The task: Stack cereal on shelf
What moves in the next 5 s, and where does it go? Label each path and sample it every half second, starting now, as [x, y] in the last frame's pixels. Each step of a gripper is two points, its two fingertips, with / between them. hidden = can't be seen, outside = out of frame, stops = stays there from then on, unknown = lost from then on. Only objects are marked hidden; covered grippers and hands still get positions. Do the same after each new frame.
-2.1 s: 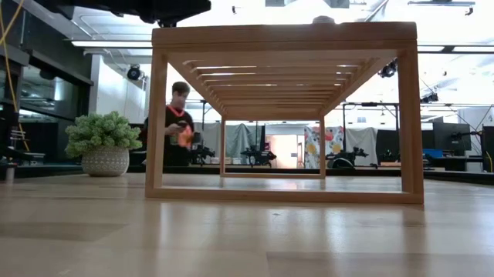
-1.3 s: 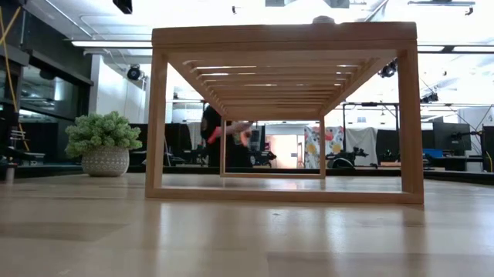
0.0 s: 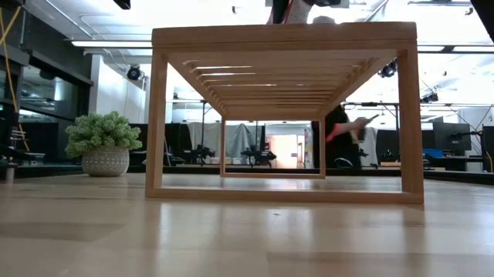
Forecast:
red Froot Loops cereal box: [318, 46] [318, 46] [318, 46] [318, 46] [318, 46] [318, 46] [318, 46] [330, 64] [362, 109] [393, 154] [405, 172]
red cereal box: [286, 17] [287, 27] [288, 36] [288, 43] stops
left gripper: outside outside outside outside outside outside [236, 34]/[230, 38] [243, 54]/[235, 57] [241, 52]/[235, 54] [240, 49]/[234, 52] [231, 55]/[226, 57]
right gripper: [276, 25]/[296, 25] [275, 28]/[300, 27] [274, 31]/[304, 29] [272, 30]/[303, 26] [268, 25]/[298, 18] outside outside outside outside [424, 77]/[428, 78] [378, 52]/[382, 53]

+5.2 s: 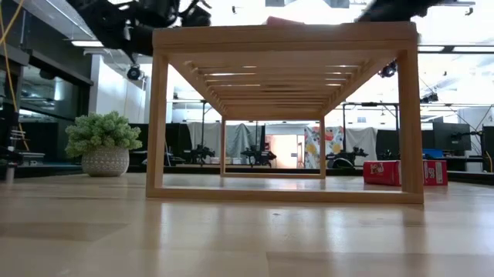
red cereal box: [287, 45] [286, 45] [279, 45] stops
left gripper: [225, 60]/[220, 62] [241, 65]/[235, 67] [249, 64]/[243, 65] [242, 58]/[237, 60] [245, 60]/[239, 63] [256, 60]/[251, 62] [259, 57]/[254, 59] [249, 31]/[245, 35] [231, 13]/[229, 17] [225, 8]/[224, 11] [225, 8]/[224, 12]
right gripper: [347, 35]/[351, 37] [333, 50]/[338, 52] [332, 52]/[337, 54] [331, 52]/[335, 54] [321, 50]/[326, 52] [312, 48]/[316, 51] [318, 48]/[323, 51] [324, 45]/[329, 47] [388, 103]/[393, 105] [410, 144]/[414, 144] [412, 160]/[417, 161]

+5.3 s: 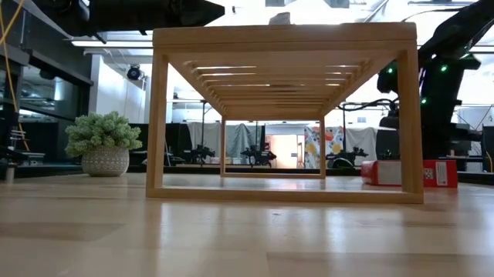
red Froot Loops cereal box: [410, 173] [415, 174] [415, 174] [415, 174] [421, 163] [434, 142] [430, 143] stops
left gripper: [225, 8]/[224, 12] [225, 7]/[224, 11] [225, 8]/[224, 11] [225, 8]/[224, 12] [225, 8]/[224, 13] [225, 8]/[224, 14] [225, 9]/[224, 14] [225, 10]/[224, 16] [225, 19]/[224, 25] stops
right gripper: [417, 170]/[422, 171] [443, 168]/[448, 169] [439, 134]/[446, 136] [436, 147]/[442, 150] [440, 158]/[447, 159] [457, 162]/[464, 163] [479, 137]/[491, 141] [446, 65]/[454, 64] [420, 62]/[455, 55] [413, 87]/[465, 86] [405, 101]/[453, 98]

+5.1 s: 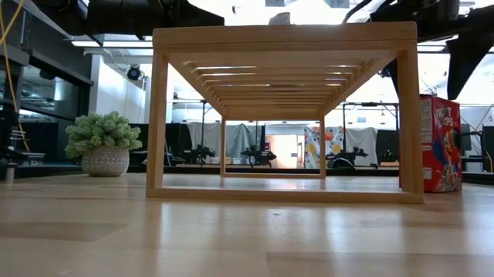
red Froot Loops cereal box: [430, 143] [431, 143] [428, 137] [439, 68] [369, 0] [363, 19] [357, 32] [338, 35] [318, 36] [315, 34] [314, 34]
red cereal box: [279, 44] [279, 44] [279, 44] [279, 44] [279, 44] [279, 44] [278, 44] [262, 44] stops
wooden slatted shelf: [284, 112] [284, 112] [284, 112] [284, 112] [284, 112] [284, 112] [283, 112] [266, 112] stops
right gripper: [404, 102]/[451, 99] [407, 133]/[476, 136] [413, 140]/[457, 145] [448, 77]/[489, 85] outside [360, 27]/[370, 22] [354, 35]/[367, 32] [336, 36]/[350, 34] [315, 31]/[340, 31] [309, 22]/[335, 23] [304, 13]/[335, 15]

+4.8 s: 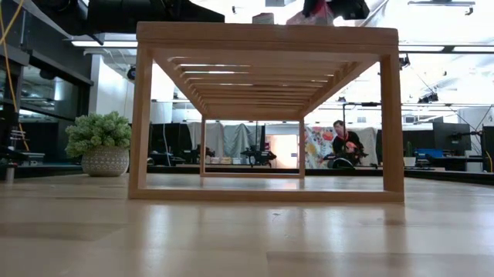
red Froot Loops cereal box: [313, 32] [315, 35] [316, 35] [316, 35] [315, 35] [312, 34] [310, 32] [310, 33] [309, 34] [307, 38] [305, 41]
left gripper: [225, 16]/[224, 22] [225, 16]/[224, 22] [222, 24]/[221, 28] [205, 46]/[200, 49] [220, 55]/[214, 57] [234, 57]/[229, 60] [238, 54]/[233, 57] [233, 46]/[228, 49] [224, 35]/[221, 38] [212, 20]/[209, 23] [200, 5]/[197, 8]
right gripper: [306, 17]/[332, 18] [301, 8]/[340, 11] [316, 5]/[343, 0] [378, 40]/[387, 42] [351, 49]/[361, 51] [333, 50]/[342, 51] [329, 49]/[338, 50] [329, 47]/[338, 49] [329, 46]/[338, 48] outside outside

